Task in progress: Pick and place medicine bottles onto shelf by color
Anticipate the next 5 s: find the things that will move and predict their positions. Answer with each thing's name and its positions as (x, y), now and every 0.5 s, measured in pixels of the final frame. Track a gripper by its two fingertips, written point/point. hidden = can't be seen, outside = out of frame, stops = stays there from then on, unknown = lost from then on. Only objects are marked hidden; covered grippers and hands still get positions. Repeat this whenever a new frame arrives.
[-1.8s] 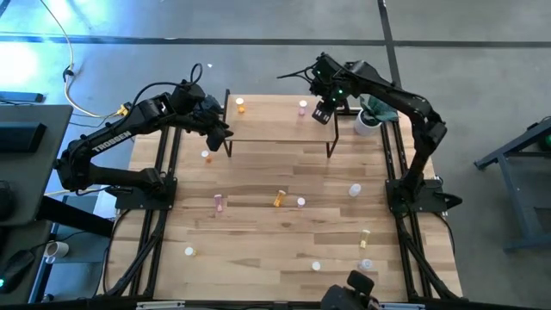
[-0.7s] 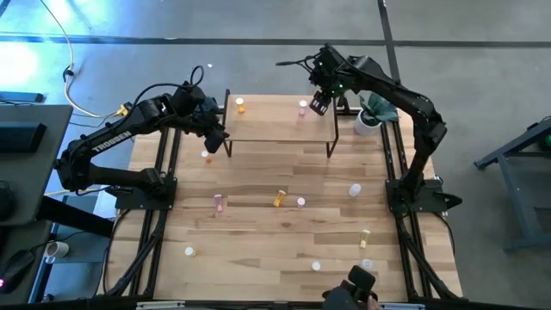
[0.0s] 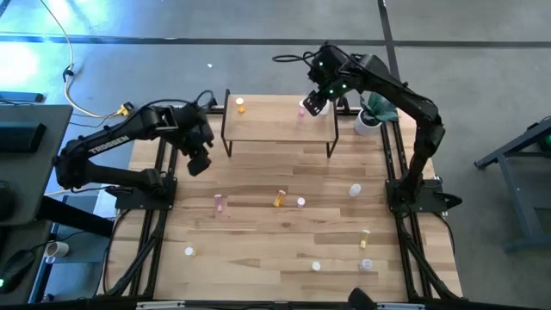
yellow bottle with white cap: (190, 251) (190, 251) (190, 251) (190, 251) (190, 251) (190, 251) (190, 251) (191, 251) (194, 251) (217, 237) (227, 174)
robot's left gripper: (208, 156)/(210, 163) (198, 180)/(199, 188) (189, 210)/(188, 218) (185, 225)/(184, 233) (186, 239)/(186, 248) (189, 244)/(189, 253) (191, 246)/(191, 256) (191, 247)/(192, 253) (192, 249)/(193, 254) (217, 232)/(219, 238) (242, 176)/(244, 181)
robot's right gripper: (310, 102)/(317, 96) (299, 122)/(306, 116) (294, 135)/(301, 128) (297, 141)/(304, 133) (298, 139)/(304, 131) (298, 139)/(304, 131) (299, 139)/(304, 130) (299, 139)/(304, 130) (299, 139)/(304, 130) (303, 131)/(308, 122) (310, 116)/(316, 108)

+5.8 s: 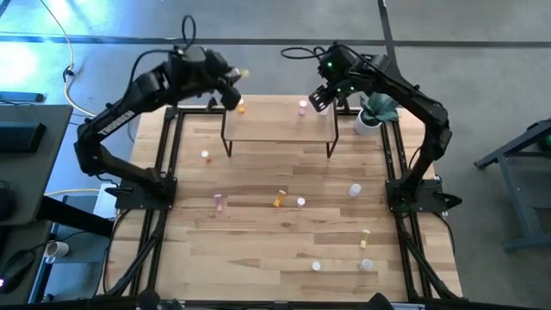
yellow bottle with white cap: (242, 74) hidden hidden hidden hidden hidden hidden hidden hidden hidden (266, 107)
robot's left gripper: (236, 69)/(240, 74) (253, 60)/(257, 65) (263, 90)/(266, 94) (266, 103)/(269, 106) (263, 103)/(267, 106) (263, 105)/(266, 108) (264, 105)/(267, 108) (264, 105)/(267, 109) (264, 102)/(268, 107) (263, 97)/(267, 102) (253, 83)/(256, 90)
robot's right gripper: (319, 96)/(328, 90) (322, 92)/(331, 87) (324, 91)/(332, 85) (324, 91)/(332, 85) (324, 91)/(332, 85) (324, 91)/(332, 85) (324, 91)/(332, 85) (324, 91)/(332, 85) (324, 91)/(332, 85) (323, 91)/(332, 86) (309, 89)/(318, 85)

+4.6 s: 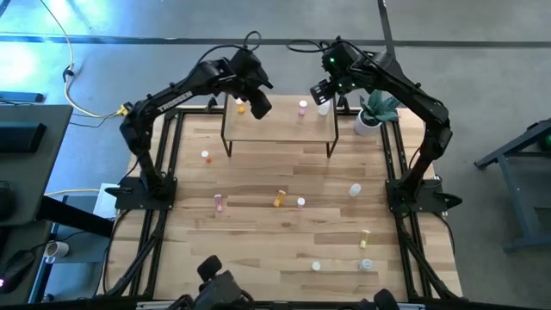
robot's left gripper: (262, 94)/(266, 100) (249, 82)/(253, 89) (243, 100)/(246, 105) (243, 101)/(247, 107) (244, 100)/(247, 106) (244, 100)/(247, 106) (244, 100)/(247, 106) (244, 100)/(247, 106) (241, 101)/(245, 107) (231, 114)/(235, 120) (235, 135)/(237, 141)
robot's right gripper: (323, 90)/(331, 85) (307, 90)/(316, 86) (300, 96)/(309, 93) (300, 100)/(309, 98) (297, 106)/(306, 104) (296, 107)/(305, 105) (293, 108)/(302, 106) (293, 107)/(302, 105) (296, 102)/(304, 98) (292, 110)/(299, 103) (301, 141)/(305, 132)

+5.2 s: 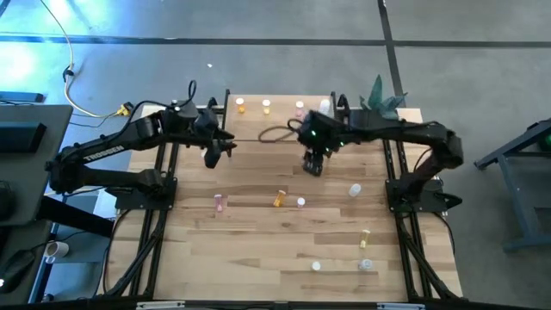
pink bottle with white cap: (300, 203) (300, 203) (300, 203) (300, 203) (300, 203) (300, 203) (300, 203) (300, 201) (299, 180) (300, 132) (307, 100)
robot's left gripper: (235, 139)/(237, 146) (237, 157)/(237, 163) (236, 170)/(236, 178) (236, 171)/(236, 178) (236, 171)/(236, 178) (236, 170)/(236, 178) (236, 170)/(236, 178) (236, 171)/(236, 177) (237, 163)/(237, 170) (235, 143)/(237, 149) (233, 130)/(237, 137)
robot's right gripper: (303, 158)/(307, 149) (309, 187)/(312, 179) (305, 200)/(307, 192) (303, 200)/(303, 189) (299, 202)/(299, 191) (298, 207)/(298, 197) (298, 206)/(298, 199) (298, 206)/(298, 200) (295, 182)/(296, 176) (296, 134)/(299, 129) (303, 101)/(307, 96)

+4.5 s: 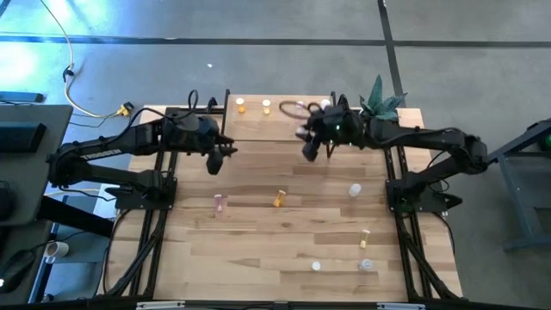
pink bottle with white cap: (300, 132) (307, 100) (298, 115) (298, 121) (298, 122) (298, 123) (298, 123) (298, 123) (298, 123) (298, 123) hidden
robot's left gripper: (235, 143)/(237, 149) (233, 130)/(237, 137) (232, 127)/(236, 134) (231, 126)/(235, 133) (231, 127)/(235, 133) (232, 127)/(235, 133) (231, 127)/(235, 133) (231, 127)/(235, 133) (231, 127)/(235, 133) (231, 128)/(235, 135) (229, 131)/(233, 137)
robot's right gripper: (296, 134)/(299, 129) (303, 101)/(307, 96) (294, 117)/(297, 112) (295, 123)/(298, 118) (295, 126)/(298, 121) (295, 125)/(298, 120) (296, 125)/(299, 117) (296, 122)/(300, 114) (294, 120)/(298, 112) stops

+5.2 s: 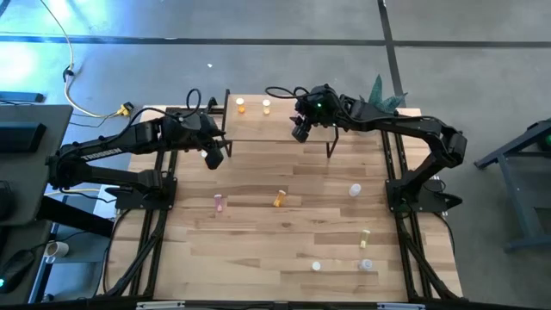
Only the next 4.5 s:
robot's left gripper: (226, 134)/(230, 141) (219, 140)/(223, 147) (202, 149)/(208, 154) (197, 152)/(204, 153) (197, 152)/(206, 153) (198, 152)/(208, 153) (202, 153)/(212, 155) (201, 154)/(211, 156) stops
robot's right gripper: (290, 118)/(295, 111) (282, 117)/(287, 109) (287, 109)/(292, 100) (292, 110)/(296, 101) stops

